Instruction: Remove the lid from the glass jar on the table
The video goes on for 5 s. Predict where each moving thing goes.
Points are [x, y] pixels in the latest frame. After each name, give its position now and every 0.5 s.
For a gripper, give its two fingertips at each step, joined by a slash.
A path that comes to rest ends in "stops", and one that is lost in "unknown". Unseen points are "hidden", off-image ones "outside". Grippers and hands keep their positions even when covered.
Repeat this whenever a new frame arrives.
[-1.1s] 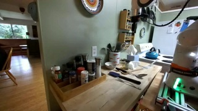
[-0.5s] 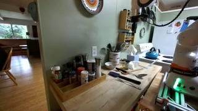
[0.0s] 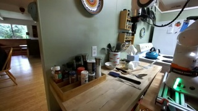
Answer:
gripper: [134, 34]/[133, 36] [134, 43]/[132, 45] [131, 48]/[128, 49] [131, 54]/[128, 55] [131, 54]/[128, 56] [131, 57]/[129, 59] [130, 59]/[128, 61] [130, 60]/[127, 62] [129, 61]/[127, 62] [128, 61]/[126, 62] [127, 60]/[126, 62]

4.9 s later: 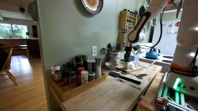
black jar lid: [126, 61] [125, 59] [121, 62] [117, 65] [115, 67] [115, 71] [115, 77] [113, 78] [111, 79] stops
gripper: [127, 61]/[126, 62] [126, 59]/[125, 60] [122, 61]/[122, 63] [116, 65]/[118, 66] [114, 67]/[116, 69] [114, 71]/[117, 73] [113, 77]/[116, 79] [112, 78]/[115, 80] [110, 78]/[112, 80] [108, 76]/[112, 80] [114, 67]/[116, 71]

